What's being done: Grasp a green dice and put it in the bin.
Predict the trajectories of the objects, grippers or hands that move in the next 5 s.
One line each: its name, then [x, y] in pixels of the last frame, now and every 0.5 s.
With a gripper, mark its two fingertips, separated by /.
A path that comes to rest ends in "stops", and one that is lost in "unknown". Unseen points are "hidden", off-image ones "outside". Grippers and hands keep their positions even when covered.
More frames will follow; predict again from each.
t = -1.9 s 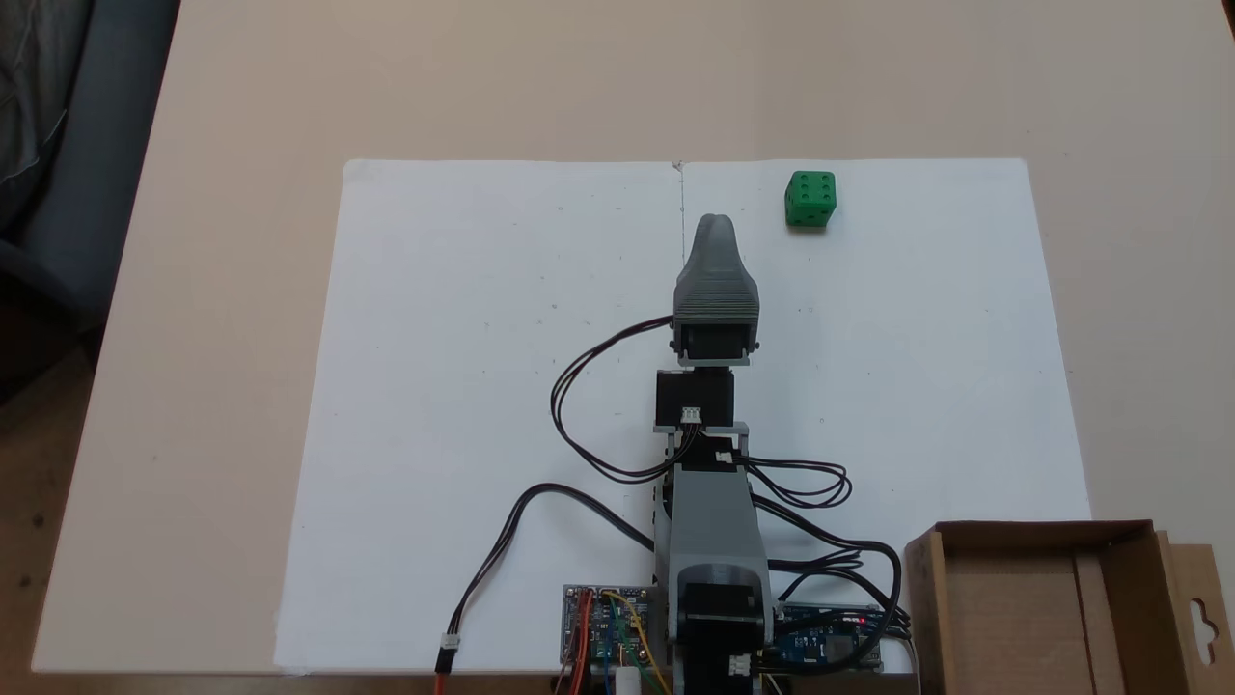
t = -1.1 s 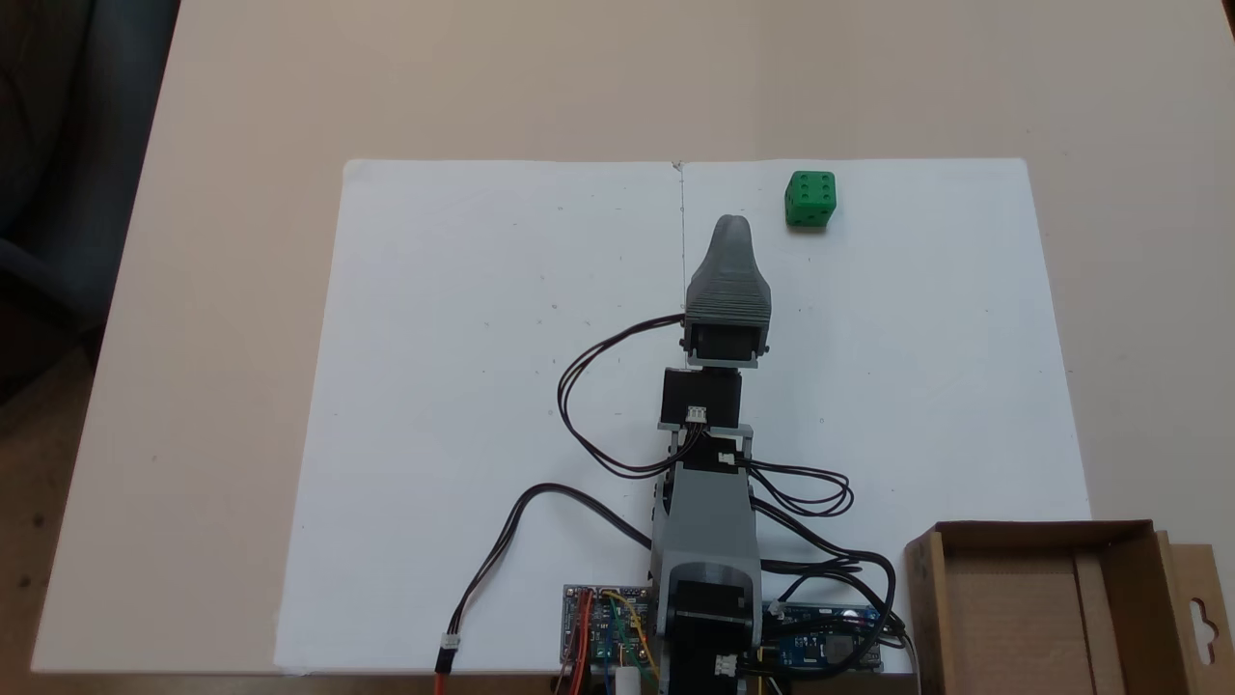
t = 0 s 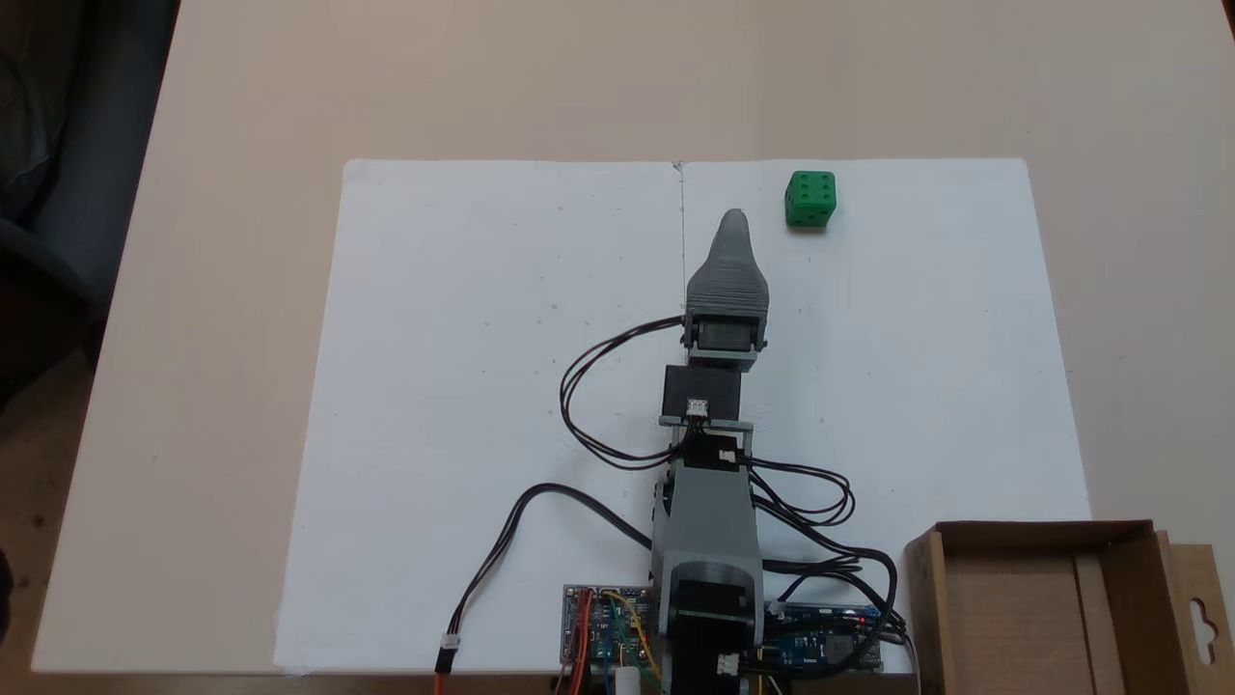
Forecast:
gripper: [738, 229]/[729, 223] [719, 100]/[709, 143] [725, 16]/[715, 91] outside/[731, 73] [732, 45]/[725, 126] [775, 19]/[767, 99] [830, 39]/[819, 116] [852, 48]/[847, 125] [845, 53]/[846, 127] [833, 23]/[836, 97] [832, 18]/[835, 92]

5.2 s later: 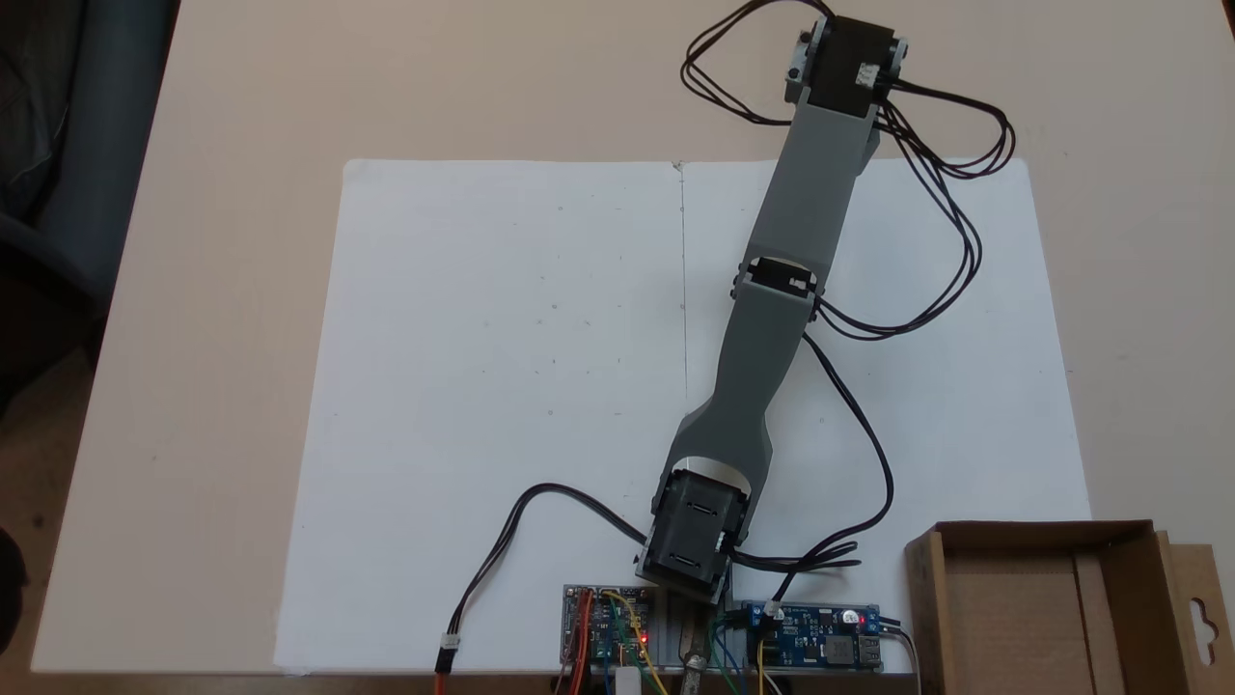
gripper: [831, 22]/[834, 95] [838, 27]/[832, 99] [841, 39]/[834, 109] [834, 60]/[828, 126] [814, 71]/[811, 135] [820, 81]/[816, 143] [819, 85]/[814, 146] [820, 94]/[816, 154] [817, 102]/[816, 161] stops

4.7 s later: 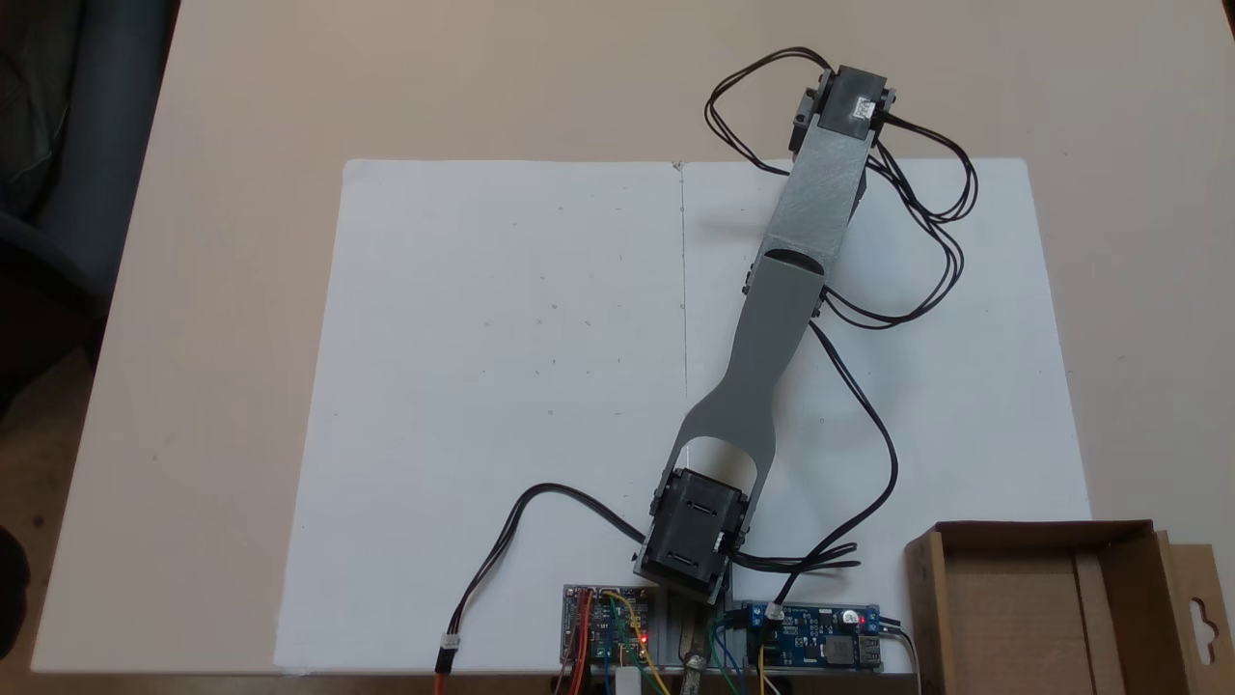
gripper: [822, 106]/[822, 164] [821, 109]/[821, 167] [820, 123]/[820, 168] [820, 137]/[821, 167] [816, 141]/[816, 171] [871, 82]/[859, 118] [1114, 201]/[1079, 231] outside/[1209, 479] [1153, 620]/[1107, 620] [1215, 620]/[1122, 622] outside/[1194, 335]

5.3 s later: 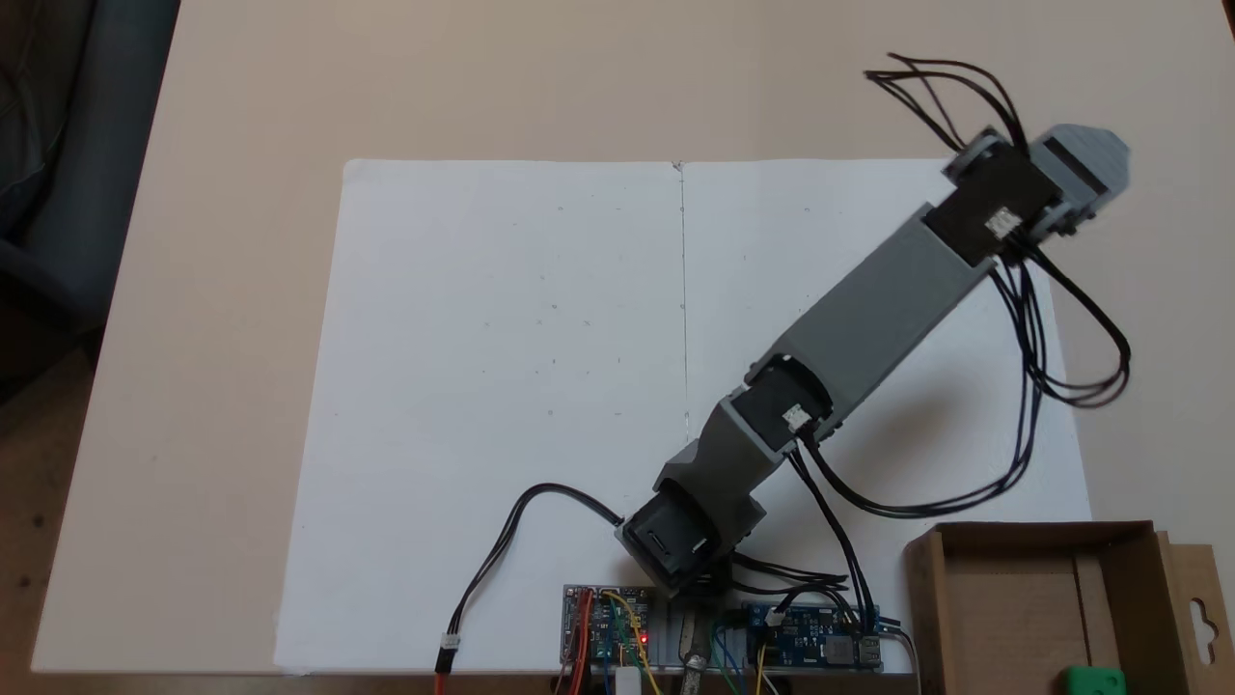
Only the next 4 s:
gripper: [1167, 87]/[1095, 155] outside/[803, 31] outside/[721, 80] [713, 142]/[703, 205] [711, 172]/[702, 220] [720, 165]/[708, 191] [723, 226]/[711, 230] [727, 253]/[714, 233] [729, 253]/[716, 233]

